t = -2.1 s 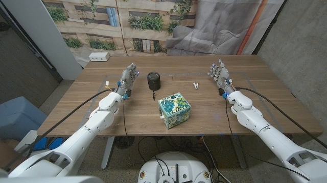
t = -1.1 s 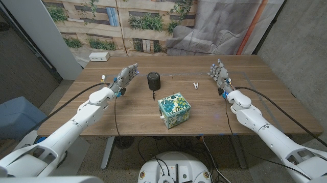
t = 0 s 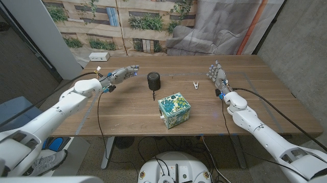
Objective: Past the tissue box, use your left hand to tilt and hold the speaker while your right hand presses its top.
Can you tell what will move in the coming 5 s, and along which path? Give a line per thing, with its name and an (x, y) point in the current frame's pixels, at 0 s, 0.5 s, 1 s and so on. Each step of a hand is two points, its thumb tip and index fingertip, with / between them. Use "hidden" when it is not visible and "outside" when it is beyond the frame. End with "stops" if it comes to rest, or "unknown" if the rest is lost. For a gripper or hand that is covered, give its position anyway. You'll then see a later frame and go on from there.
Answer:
left robot hand: (138, 69)/(138, 66) (140, 74)/(141, 68) (142, 79)/(143, 70) (144, 83)/(146, 72) (146, 85)/(148, 73) (149, 86)/(151, 74) (151, 86)/(152, 74) (153, 86)/(154, 74) (155, 86)/(155, 74) (157, 85)/(156, 73) (158, 85)/(157, 73)
right robot hand: (216, 61)/(212, 66) (216, 61)/(211, 66) (216, 61)/(211, 66) (216, 62)/(211, 66) (217, 64)/(212, 68) (218, 64)/(213, 68) (219, 65)/(214, 69) (219, 65)/(215, 69) (220, 66)/(216, 70) (222, 67)/(217, 71) (222, 68)/(218, 72)

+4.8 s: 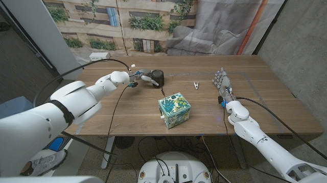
black cylindrical speaker: (157, 79) (158, 79) (159, 79) (157, 75) (160, 73) (162, 73) (163, 74) (165, 74) (166, 75) stops
left robot hand: (158, 85)/(156, 73) (159, 85)/(157, 73) (160, 85)/(158, 73) (158, 82)/(155, 69) (161, 80)/(157, 67) (163, 79)/(159, 67) (166, 80)/(161, 68) (167, 79)/(162, 69) (168, 78)/(163, 70) stops
right robot hand: (222, 68)/(218, 72) (223, 68)/(218, 72) (223, 68)/(218, 72) (221, 65)/(217, 69) (220, 63)/(216, 67) (220, 61)/(216, 65) (219, 59)/(215, 63) (217, 58)/(214, 62) (214, 58)/(213, 61) (211, 58)/(211, 59) (204, 60)/(205, 58)

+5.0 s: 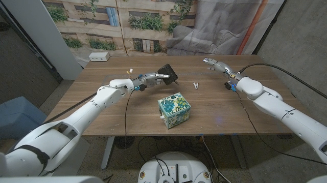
black cylindrical speaker: (168, 74) (171, 76) (173, 78) (174, 79) (175, 80) (177, 80) stops
left robot hand: (169, 76)/(165, 70) (172, 78)/(168, 72) (174, 79)/(170, 74) (175, 80)/(171, 76) (176, 80)/(173, 76) (177, 81)/(174, 76) stops
right robot hand: (204, 60)/(205, 58) (199, 62)/(202, 57) (195, 65)/(198, 58) (192, 68)/(195, 59) (188, 69)/(191, 61) (184, 70)/(187, 61) (181, 71)/(185, 62) (179, 72)/(182, 63) stops

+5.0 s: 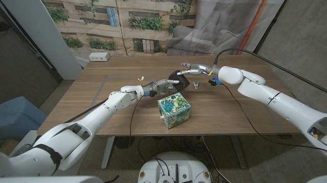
black cylindrical speaker: (179, 81) (179, 81) (179, 81) (179, 81) (179, 81) (179, 81) (179, 81) (178, 81) (176, 79) (172, 77) (168, 75)
left robot hand: (179, 82)/(176, 77) (179, 82)/(176, 78) (180, 82)/(176, 78) (179, 82)/(176, 78) (179, 82)/(176, 78) (179, 82)/(176, 78) (179, 81)/(176, 77) (178, 81)/(175, 77) (176, 80)/(173, 75) (173, 79)/(169, 72) (169, 78)/(165, 70)
right robot hand: (177, 74)/(180, 64) (177, 74)/(181, 65) (177, 75)/(180, 67) (177, 74)/(180, 67) (177, 74)/(181, 67) (178, 74)/(182, 66) (179, 73)/(183, 65) (180, 70)/(183, 61) (182, 66)/(185, 57) (184, 62)/(188, 54) (187, 59)/(191, 53)

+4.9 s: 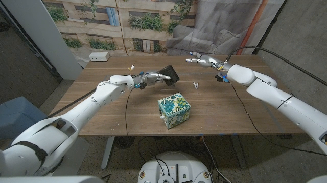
black cylindrical speaker: (169, 75) (166, 74) (163, 73) (161, 74) (161, 77) (161, 79) (161, 81) stops
left robot hand: (170, 78)/(166, 70) (167, 79)/(163, 68) (164, 80)/(160, 67) (163, 81)/(158, 68) (162, 83)/(158, 70) (162, 86)/(158, 72) (163, 88)/(159, 74) (163, 89)/(159, 75) (163, 89)/(158, 76) stops
right robot hand: (186, 60)/(190, 53) (189, 57)/(193, 52) (194, 53)/(196, 51) (199, 50)/(199, 54) (202, 51)/(201, 56) (203, 53)/(202, 57) (205, 55)/(204, 59) (205, 56)/(204, 60) stops

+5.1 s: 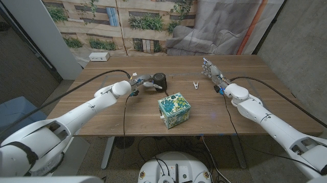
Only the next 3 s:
left robot hand: (161, 88)/(155, 76) (162, 86)/(155, 76) (161, 86)/(155, 75) (159, 86)/(155, 75) (153, 81)/(150, 72) (148, 72)/(145, 68) (145, 68)/(141, 65)

